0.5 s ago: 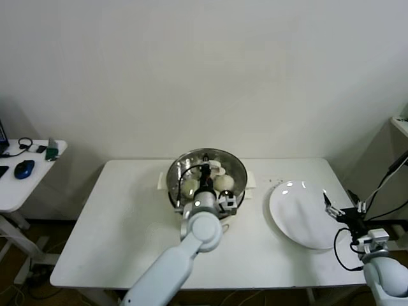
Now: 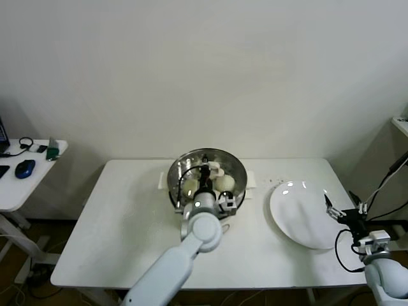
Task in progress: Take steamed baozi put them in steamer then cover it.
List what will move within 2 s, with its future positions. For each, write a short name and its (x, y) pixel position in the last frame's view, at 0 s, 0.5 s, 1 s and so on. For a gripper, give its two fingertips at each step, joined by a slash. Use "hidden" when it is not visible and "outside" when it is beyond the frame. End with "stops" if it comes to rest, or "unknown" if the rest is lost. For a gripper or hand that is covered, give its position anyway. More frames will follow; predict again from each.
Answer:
robot's left gripper: (206, 156)/(206, 157) (206, 152)/(206, 161) (201, 150)/(204, 170) (175, 151)/(186, 172) (115, 179)/(140, 191)
robot's right gripper: (351, 191)/(325, 194) (351, 191)/(325, 194) (350, 192)/(324, 195) (348, 191)/(322, 194) (339, 193)/(314, 197)

